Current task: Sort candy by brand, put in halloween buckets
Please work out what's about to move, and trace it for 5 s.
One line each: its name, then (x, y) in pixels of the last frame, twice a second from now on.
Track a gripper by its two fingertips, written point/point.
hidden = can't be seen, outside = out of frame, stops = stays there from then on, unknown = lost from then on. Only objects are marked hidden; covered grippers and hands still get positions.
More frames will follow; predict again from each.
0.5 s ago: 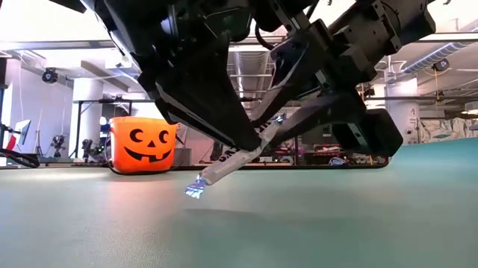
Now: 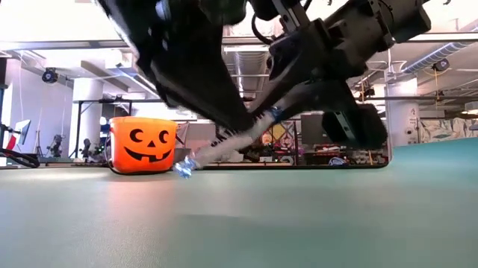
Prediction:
orange pumpkin bucket: (143, 145) (143, 145) (143, 145) (143, 145) (137, 145) (127, 145) (122, 145) stops
robot's left gripper: (249, 117)/(252, 112) (147, 64)/(146, 61) (112, 35)/(113, 19) (127, 136)/(131, 132) (74, 188)/(76, 192) (20, 163)/(26, 164) (142, 47)/(138, 35) (165, 46)/(168, 40) (170, 42)/(172, 37) (166, 62)/(168, 59) (131, 53)/(130, 49)
robot's right gripper: (253, 126)/(254, 128) (335, 40)/(336, 41) outside outside outside outside outside outside outside (377, 7)/(377, 8) (374, 47)/(374, 48)

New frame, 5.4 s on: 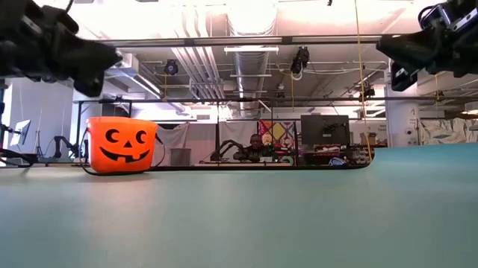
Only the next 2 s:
robot's left gripper: (121, 59)/(117, 53) (122, 71)/(119, 67) (123, 78)/(120, 74) stops
robot's right gripper: (375, 55)/(375, 55) (373, 79)/(373, 79) (373, 84)/(373, 84) stops

